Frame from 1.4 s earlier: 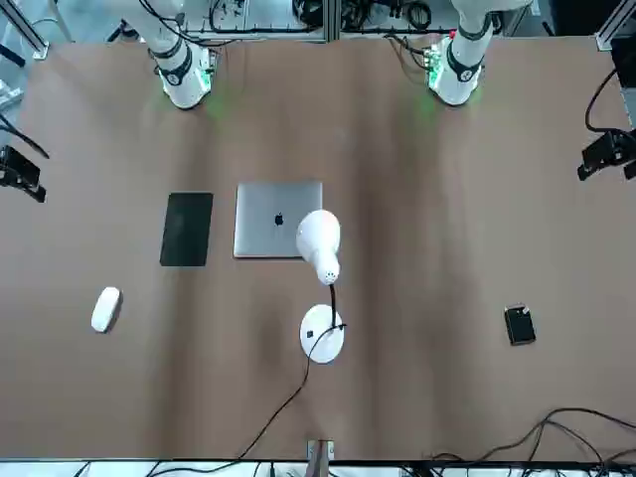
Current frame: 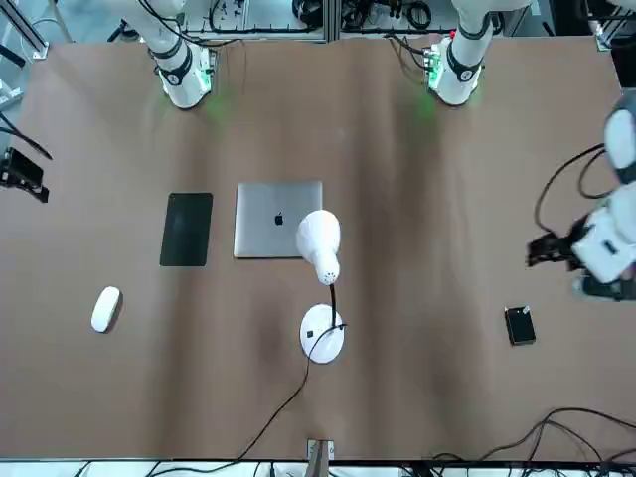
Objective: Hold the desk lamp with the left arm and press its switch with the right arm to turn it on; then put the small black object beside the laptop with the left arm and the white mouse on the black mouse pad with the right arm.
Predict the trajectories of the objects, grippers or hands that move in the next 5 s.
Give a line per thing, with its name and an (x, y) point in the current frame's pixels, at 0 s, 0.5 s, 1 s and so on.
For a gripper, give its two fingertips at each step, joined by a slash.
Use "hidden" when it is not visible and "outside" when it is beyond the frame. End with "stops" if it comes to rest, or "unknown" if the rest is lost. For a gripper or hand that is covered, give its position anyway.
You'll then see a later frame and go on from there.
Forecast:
left gripper: (46, 203)/(49, 192) (105, 234)/(107, 223) (164, 265)/(165, 255) (221, 293)/(221, 285) (240, 300)/(240, 291) (282, 312)/(283, 305) (299, 324)/(300, 317) (301, 330)/(303, 323) (303, 335)/(305, 328) (307, 333)/(309, 326) (310, 332)/(312, 325)
right gripper: (528, 255)/(529, 266) (465, 275)/(468, 287) (402, 295)/(408, 309) (358, 307)/(376, 343) (341, 314)/(359, 351) (331, 322)/(347, 358) (327, 323)/(341, 357) (325, 324)/(338, 355) (323, 324)/(334, 350) (323, 325)/(332, 348) (323, 326)/(330, 346)

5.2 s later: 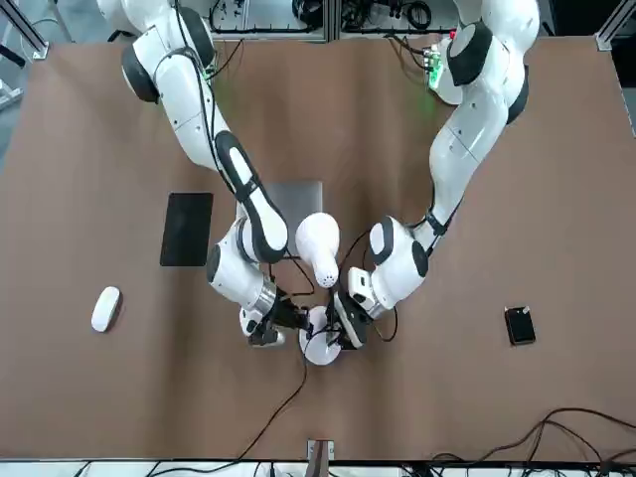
left gripper: (310, 332)/(312, 326) (311, 332)/(313, 326) (312, 333)/(314, 326) (313, 333)/(315, 326) (314, 333)/(317, 326) (317, 334)/(319, 327) (321, 331)/(324, 324) (324, 327)/(327, 320) (320, 331)/(322, 324) (310, 340)/(312, 334) (310, 341)/(312, 335)

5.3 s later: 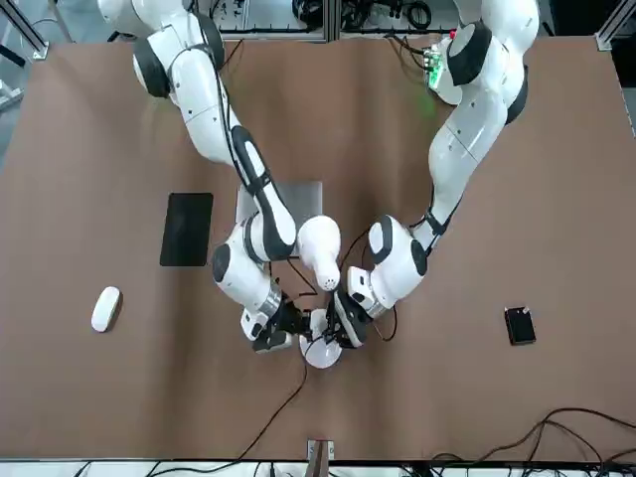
left gripper: (310, 340)/(313, 334) (310, 340)/(313, 334) (310, 340)/(313, 334) (299, 338)/(302, 332) (274, 337)/(275, 330) (214, 339)/(217, 331) (149, 328)/(151, 318) (100, 340)/(103, 330) (94, 337)/(98, 328) (104, 328)/(109, 319) (109, 321)/(114, 312)
right gripper: (323, 330)/(327, 343) (324, 330)/(328, 344) (324, 330)/(328, 344) (324, 329)/(330, 346) (323, 326)/(334, 351) (333, 317)/(350, 353) (370, 305)/(389, 340) (415, 297)/(437, 328) (452, 292)/(477, 316) (491, 288)/(510, 305) (510, 296)/(527, 293)

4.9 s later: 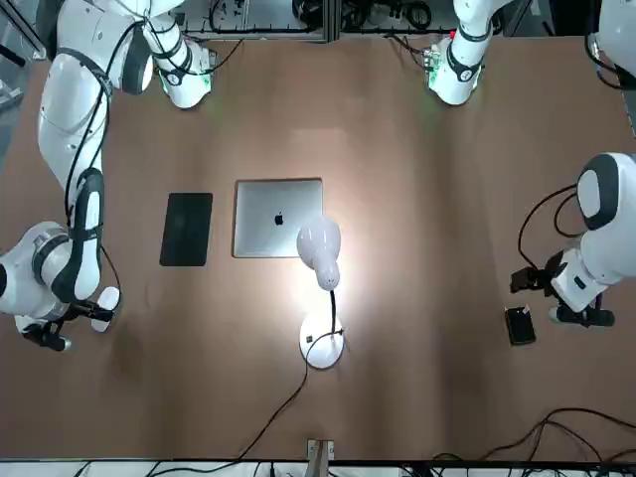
white computer mouse: (105, 309) (105, 309) (106, 309) (107, 309) (117, 307) (164, 274) (177, 245) (180, 229) (184, 229) (188, 229) (189, 228)
small black rectangular device: (520, 325) (520, 325) (520, 325) (520, 325) (520, 325) (520, 325) (522, 331) (505, 320) (457, 283) (409, 246) (385, 213)
left gripper: (108, 321)/(113, 313) (112, 319)/(119, 310) (106, 317)/(120, 311) (100, 314)/(119, 312) (109, 310)/(129, 310) (155, 272)/(177, 271) (166, 239)/(187, 238) (168, 221)/(188, 221) (173, 222)/(192, 222) (178, 222)/(197, 222) (177, 223)/(199, 223)
right gripper: (511, 291)/(527, 289) (508, 313)/(530, 307) (506, 316)/(532, 313) (504, 319)/(534, 318) (505, 322)/(534, 320) (506, 325)/(532, 321) (507, 332)/(533, 327) (489, 321)/(515, 317) (441, 284)/(466, 281) (394, 247)/(417, 245) (372, 213)/(395, 212)

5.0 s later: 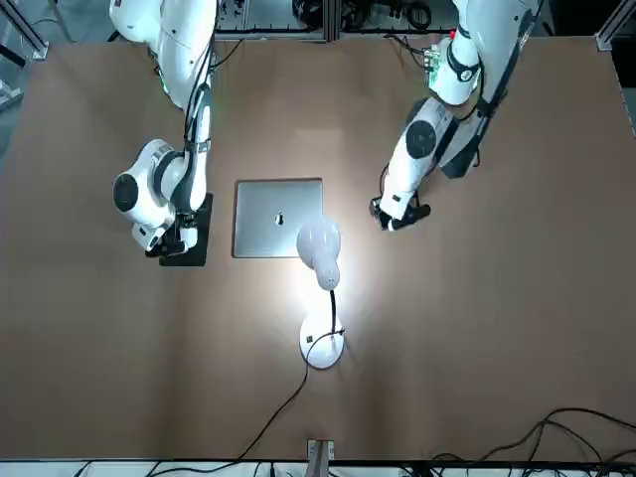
small black rectangular device: (385, 213) (362, 193) (359, 210) stops
left gripper: (177, 223)/(199, 223) (169, 231)/(186, 231) (167, 265)/(171, 249) (175, 290)/(181, 275) (121, 259)/(125, 245) (75, 226)/(78, 214) (64, 187)/(68, 176) (54, 179)/(58, 168) (45, 178)/(49, 167) (36, 178)/(40, 167) (35, 179)/(39, 167)
right gripper: (372, 213)/(395, 212) (348, 193)/(372, 192) (345, 210)/(370, 208) (344, 214)/(375, 212) (365, 220)/(390, 218) (393, 227)/(412, 224) (451, 238)/(458, 229) (486, 218)/(490, 213) (516, 190)/(518, 193) (545, 163)/(547, 172) (544, 163)/(547, 174)

